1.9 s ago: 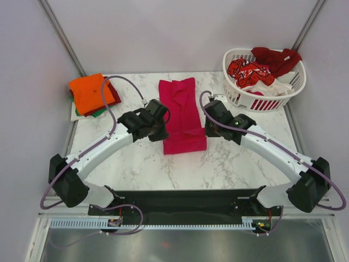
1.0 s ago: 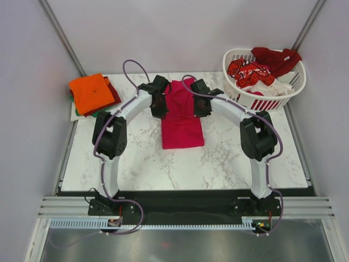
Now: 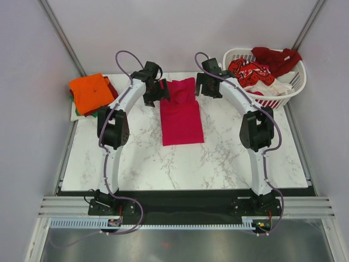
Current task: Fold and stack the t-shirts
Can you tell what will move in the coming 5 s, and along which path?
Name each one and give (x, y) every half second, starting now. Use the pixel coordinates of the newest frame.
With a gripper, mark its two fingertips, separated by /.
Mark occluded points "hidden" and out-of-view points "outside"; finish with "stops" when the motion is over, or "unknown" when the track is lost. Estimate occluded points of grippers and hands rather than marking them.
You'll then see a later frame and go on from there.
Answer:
magenta t-shirt: (181, 112) (181, 112) (181, 112) (181, 112) (181, 112) (181, 114) (181, 118) (182, 123) (182, 129) (179, 134) (177, 131)
robot's left gripper: (156, 106)/(170, 102) (156, 131)/(170, 128) (158, 149)/(170, 145) (160, 149)/(171, 145) (158, 147)/(170, 144) (158, 145)/(168, 142) (159, 143)/(167, 141) (165, 143)/(165, 143) (168, 158)/(168, 158) (164, 150)/(164, 150) (158, 131)/(158, 131)
robot's right gripper: (198, 95)/(213, 97) (198, 131)/(211, 133) (197, 140)/(205, 142) (196, 143)/(203, 145) (199, 141)/(203, 143) (201, 141)/(203, 142) (202, 142)/(202, 142) (202, 142)/(202, 142) (204, 163)/(204, 163) (207, 143)/(207, 143) (200, 125)/(200, 125)

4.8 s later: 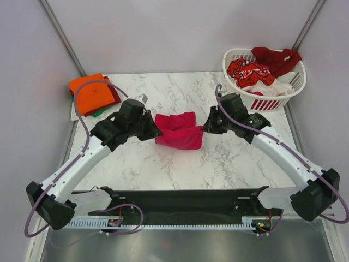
magenta t-shirt: (178, 131) (175, 130) (174, 127) (174, 124) (174, 123) (174, 123) (174, 123) (174, 123) (177, 124) (185, 124) (188, 124)
robot's left gripper: (161, 133)/(161, 133) (155, 121)/(155, 121) (157, 111)/(157, 111) (158, 109)/(158, 109) (157, 110)/(160, 109) (149, 99)/(160, 95) (165, 103)/(174, 101) (172, 131)/(181, 130) (175, 130)/(183, 129) (179, 137)/(185, 136) (182, 136)/(187, 135)
robot's right gripper: (203, 129)/(203, 129) (196, 115)/(196, 115) (195, 109)/(195, 109) (193, 108)/(193, 108) (193, 110)/(193, 110) (192, 102)/(205, 106) (191, 118)/(204, 122) (185, 119)/(191, 124) (187, 127)/(190, 134) (188, 143)/(194, 148) (197, 133)/(200, 133)

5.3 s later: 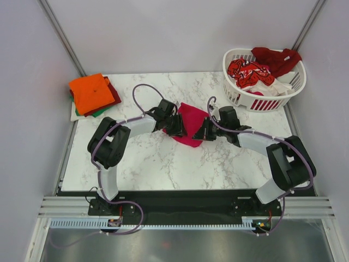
magenta t-shirt: (188, 124) (188, 126) (186, 127) (185, 127) (183, 128) (177, 132) (175, 133) (176, 132) (178, 130) (180, 131) (185, 135)
robot's left gripper: (182, 136)/(187, 135) (183, 137)/(188, 136) (175, 128)/(181, 128) (173, 124)/(179, 124) (166, 136)/(171, 136) (158, 138)/(164, 138) (163, 117)/(167, 117) (157, 118)/(161, 117) (148, 121)/(162, 118) (164, 119)/(171, 117) (178, 124)/(178, 124)
robot's right gripper: (192, 138)/(192, 138) (192, 149)/(192, 149) (194, 150)/(194, 150) (192, 130)/(192, 130) (198, 138)/(198, 138) (210, 128)/(216, 129) (190, 117)/(192, 118) (197, 119)/(198, 120) (199, 107)/(211, 109) (209, 116)/(223, 117) (209, 127)/(223, 127)

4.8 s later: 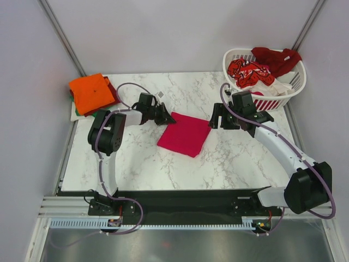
magenta t-shirt: (184, 134) (175, 127) (147, 102) (118, 76) (91, 91) (89, 95) (85, 97) (84, 97) (85, 97) (87, 96) (83, 97)
robot's left gripper: (175, 123)/(175, 123) (163, 108)/(163, 108) (132, 90)/(132, 90) (109, 63)/(109, 63) (79, 81)/(80, 80) (72, 90)/(78, 83) (62, 109)/(70, 95) (55, 112)/(61, 97) (79, 85)/(84, 78) (84, 79)/(89, 72) (88, 58)/(97, 46)
robot's right gripper: (209, 125)/(223, 125) (209, 128)/(222, 128) (209, 133)/(222, 133) (208, 134)/(221, 134) (207, 139)/(221, 139) (206, 140)/(220, 140) (203, 143)/(216, 141) (200, 145)/(213, 143) (201, 145)/(214, 143) (199, 149)/(213, 147) (197, 150)/(211, 148)

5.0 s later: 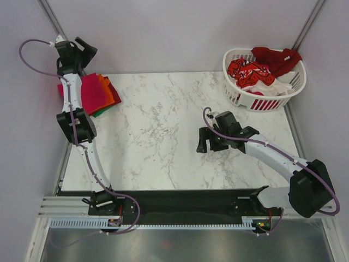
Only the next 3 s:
robot's left gripper: (87, 61)/(96, 49) (113, 43)/(129, 36) (94, 104)/(114, 102) (128, 114)/(143, 113) (177, 108)/(193, 120) (171, 103)/(188, 117) (158, 99)/(177, 110)
robot's right gripper: (197, 150)/(211, 148) (201, 148)/(215, 144) (209, 147)/(223, 143) (227, 135)/(244, 134) (245, 122)/(264, 127) (250, 114)/(270, 121) (236, 100)/(257, 104)

